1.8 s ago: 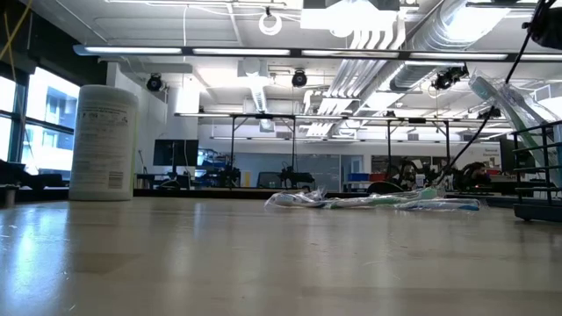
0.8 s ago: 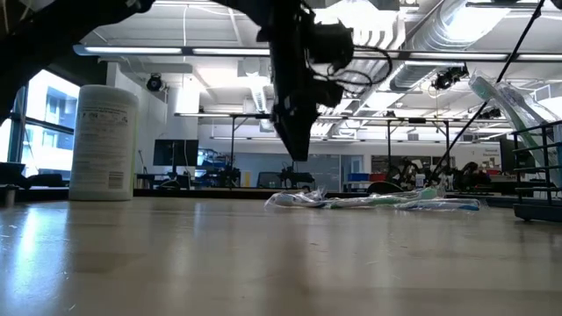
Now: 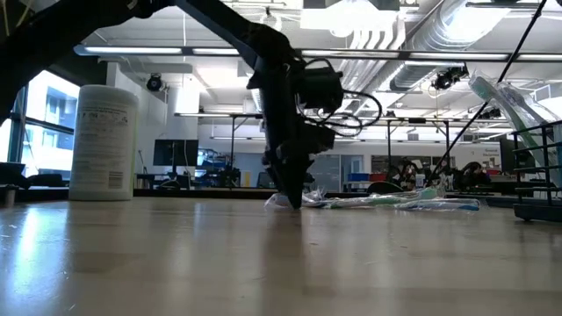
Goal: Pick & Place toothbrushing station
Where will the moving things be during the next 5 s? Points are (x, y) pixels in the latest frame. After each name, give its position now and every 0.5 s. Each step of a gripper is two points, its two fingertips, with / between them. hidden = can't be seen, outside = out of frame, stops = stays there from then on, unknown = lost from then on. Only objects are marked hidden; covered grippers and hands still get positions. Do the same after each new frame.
plastic-wrapped toothbrush: (323, 201) (322, 201) (316, 200) (323, 100) (342, 20) hidden hidden hidden hidden hidden hidden
plastic-wrapped toothbrush: (309, 197) (309, 197) (301, 194) (293, 198) stops
green plastic-wrapped toothbrush: (383, 200) (383, 200) (383, 200) (446, 206) (469, 211) stops
robot's left gripper: (288, 206)/(294, 208) (278, 224)/(283, 225) (277, 215)/(277, 216) (298, 105)/(298, 105) outside outside outside stops

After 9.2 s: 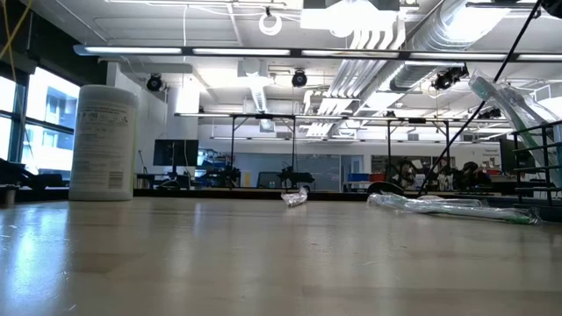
robot's left gripper: outside outside outside outside outside (319, 82)/(329, 84) (293, 149)/(308, 146) (302, 181)/(317, 178) (292, 190)/(307, 189) (284, 200)/(300, 200) (286, 200)/(302, 200)

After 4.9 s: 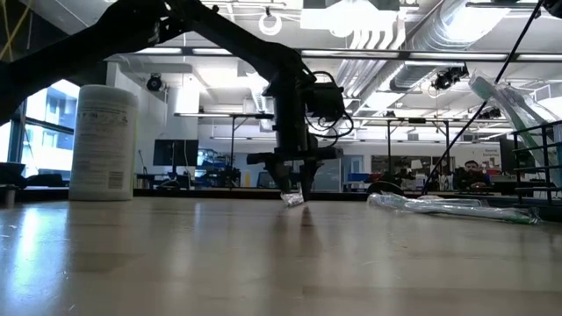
plastic-wrapped toothbrush: (293, 198) (291, 198) (290, 198) (294, 187) (339, 103) hidden hidden hidden hidden hidden hidden
robot's left gripper: (286, 200)/(303, 200) (284, 200)/(300, 200) (284, 201)/(285, 202) (292, 191)/(293, 191) (337, 108)/(338, 108) outside outside outside outside outside outside

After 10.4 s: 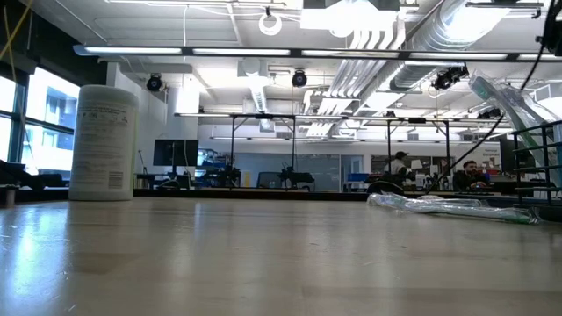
robot's left gripper: outside outside (308, 68)/(319, 65) (294, 85)/(300, 82) (273, 99)/(276, 95) (287, 92)/(288, 83) (301, 94)/(299, 81) (292, 121)/(285, 106) (287, 89)/(271, 74) (275, 41)/(256, 26) (270, 26)/(249, 9)
robot's right gripper: outside outside outside outside (405, 44)/(413, 31) (383, 70)/(391, 66) (410, 90)/(424, 91) (403, 95)/(418, 98) (418, 136)/(429, 135) (419, 141)/(437, 140) (420, 163)/(443, 164)

